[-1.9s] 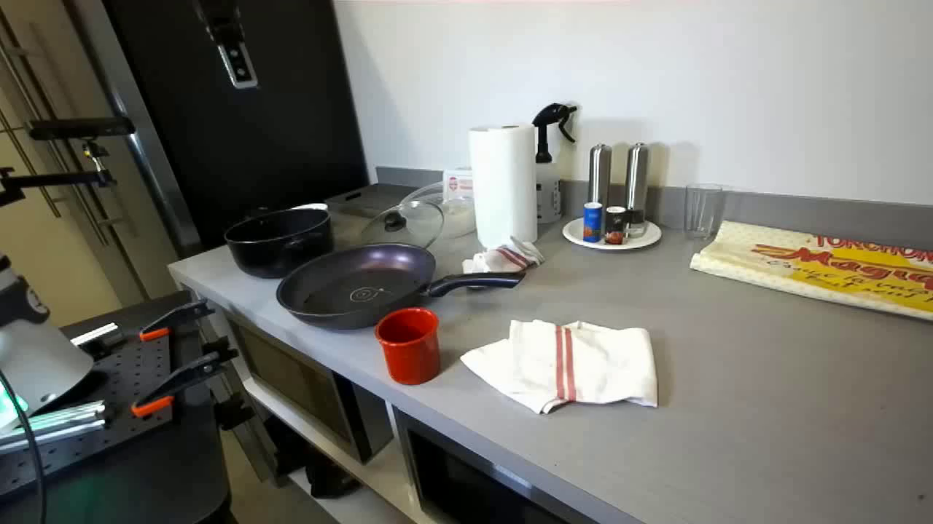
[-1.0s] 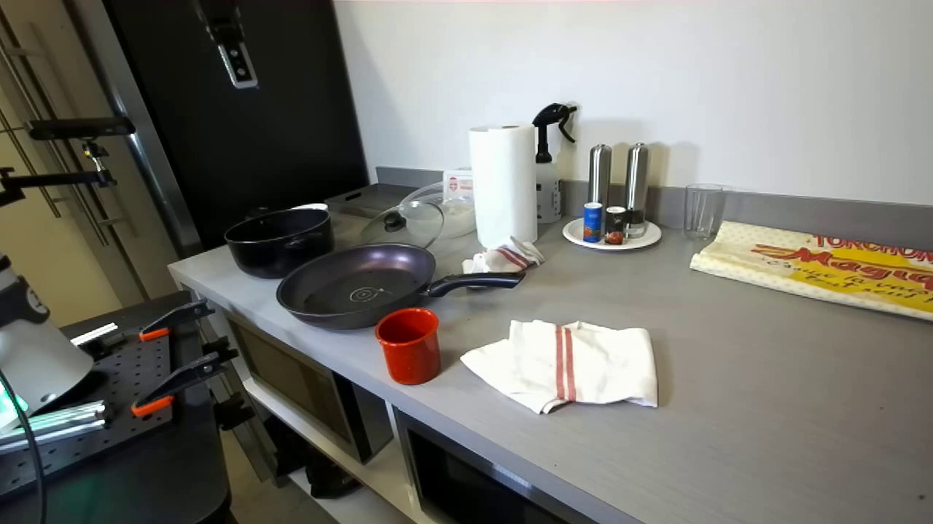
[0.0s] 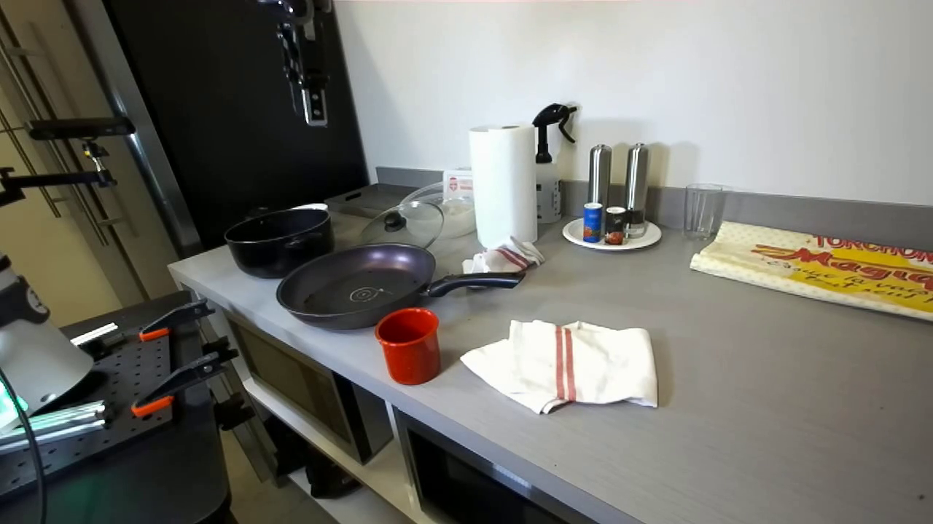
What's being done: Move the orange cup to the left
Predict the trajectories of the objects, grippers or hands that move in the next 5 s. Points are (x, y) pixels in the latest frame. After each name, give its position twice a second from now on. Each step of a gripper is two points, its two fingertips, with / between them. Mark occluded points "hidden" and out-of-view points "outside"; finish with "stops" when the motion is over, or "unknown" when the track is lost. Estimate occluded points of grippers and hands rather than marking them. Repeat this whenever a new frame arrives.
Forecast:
gripper: (319, 125)/(307, 116) (336, 163)/(330, 144) (330, 191)/(338, 168) (325, 214)/(344, 189) (318, 249)/(346, 224) (297, 269)/(334, 246) (297, 266)/(341, 246) (298, 269)/(345, 254) (311, 278)/(357, 263) (334, 289)/(377, 275) (351, 297)/(392, 283)

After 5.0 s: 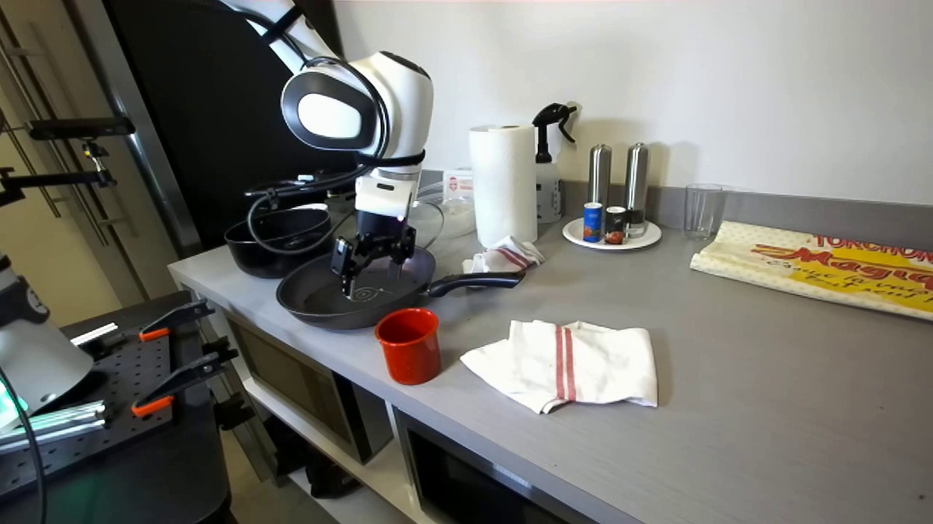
orange-red cup: (408, 345) (408, 345) (408, 345) (408, 345) (408, 345) (408, 345) (408, 345) (410, 348) (418, 346) (422, 341) (420, 328)
gripper: (351, 297)/(392, 283) (359, 311)/(399, 296) (360, 320)/(402, 304) (360, 330)/(403, 314) (360, 337)/(404, 320) (361, 340)/(406, 323) (363, 342)/(407, 325) (376, 344)/(396, 335) (386, 339)/(393, 336) (390, 338)/(397, 335) (390, 328)/(397, 325)

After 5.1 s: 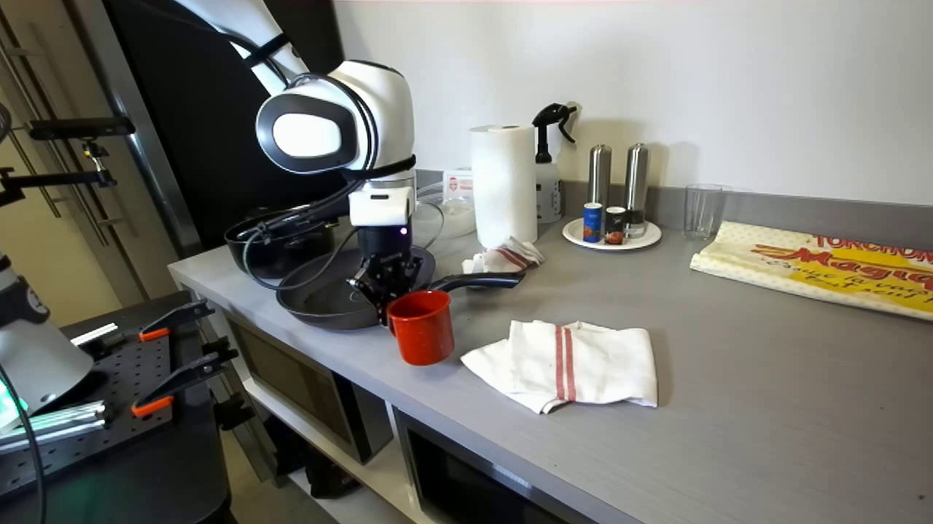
orange-red cup: (420, 326) (416, 302) (423, 265) (433, 209) (439, 161) (440, 128) (438, 105) (428, 97) (414, 103) (397, 106) (383, 114)
gripper: (390, 326)/(396, 323) (384, 307)/(391, 303) (391, 275)/(397, 271) (401, 225)/(405, 223) (410, 175)/(413, 174) (412, 145)/(414, 145) (415, 118)/(415, 119) (408, 110)/(407, 112) (397, 114)/(395, 117) (386, 113)/(383, 115) (375, 118)/(371, 121)

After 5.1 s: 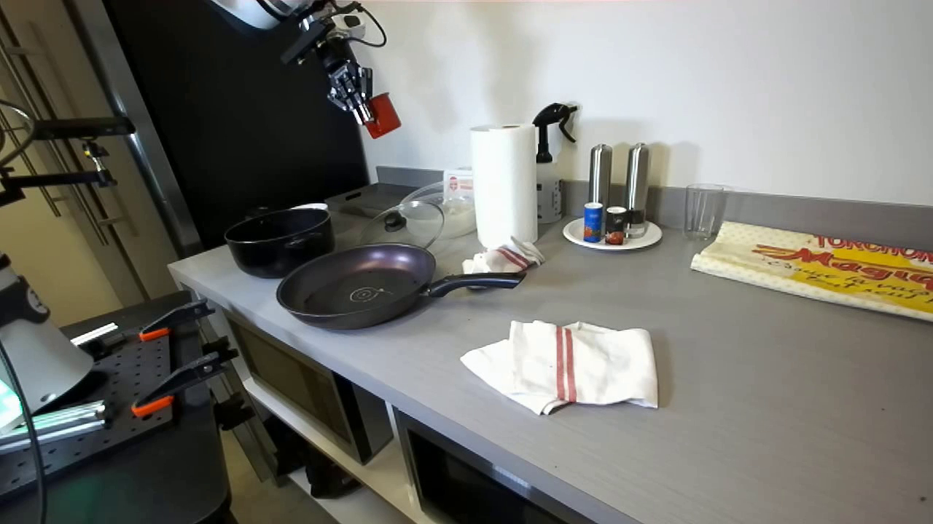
orange-red cup: (379, 116) (366, 126) (354, 135) (348, 140) (350, 142) (352, 143) (353, 143) (353, 143) (357, 142) (371, 141) (375, 143)
gripper: (373, 120)/(369, 123) (366, 128)/(361, 131) (357, 135)/(353, 138) (353, 140)/(349, 143) (358, 140)/(353, 143) (361, 143)/(356, 146) (362, 140)/(358, 143) (362, 140)/(358, 143) (365, 140)/(360, 142) (388, 136)/(383, 138) (394, 137)/(389, 139)

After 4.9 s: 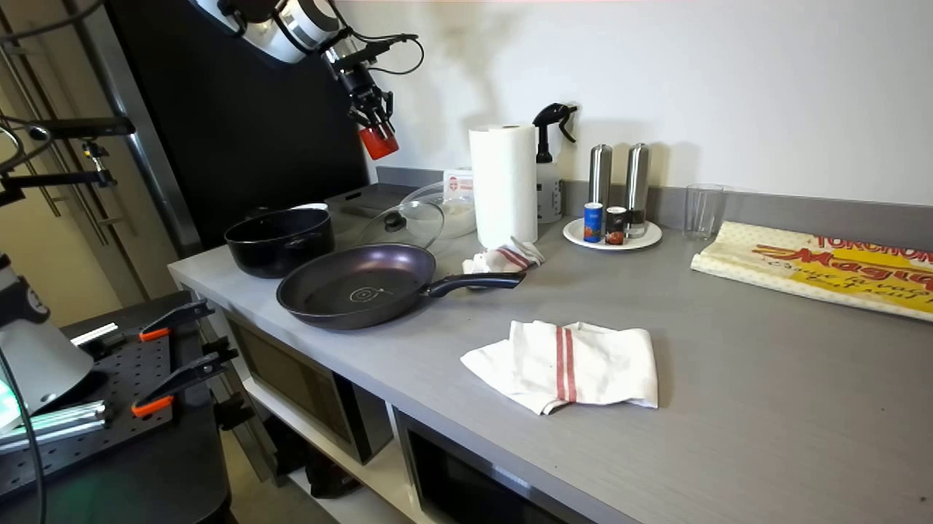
orange-red cup: (378, 140) (368, 153) (360, 164) (355, 175) (352, 186) (351, 196) (351, 204) (351, 212) (349, 218) stops
gripper: (395, 135)/(390, 138) (388, 147)/(384, 149) (383, 162)/(379, 163) (376, 172)/(372, 173) (373, 184)/(370, 185) (373, 195)/(369, 197) (372, 203)/(368, 204) (371, 212)/(367, 213) (370, 217)/(366, 218) stops

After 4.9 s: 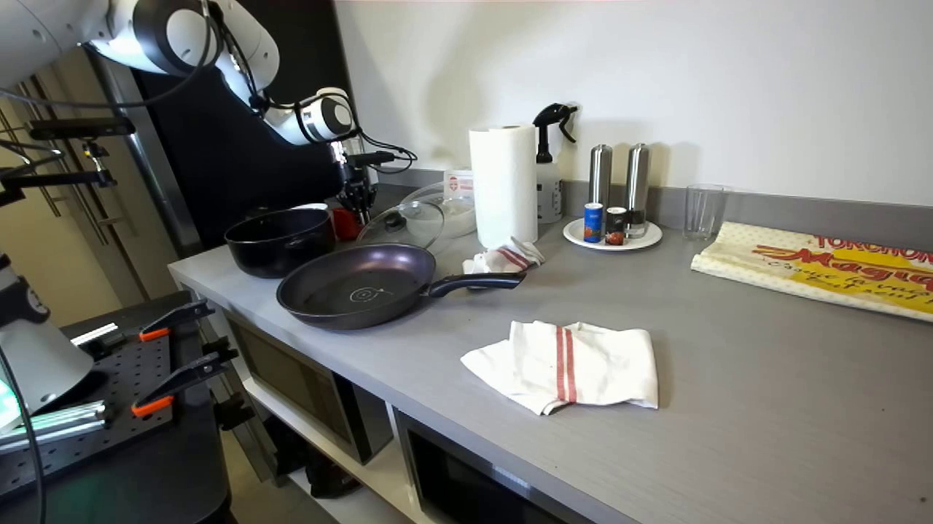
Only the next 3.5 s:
gripper: (369, 223)/(366, 224) (370, 222)/(366, 224) (372, 221)/(362, 224) (378, 214)/(356, 221) (379, 212)/(356, 219) (379, 200)/(356, 207) (376, 177)/(354, 186) (373, 169)/(350, 178)

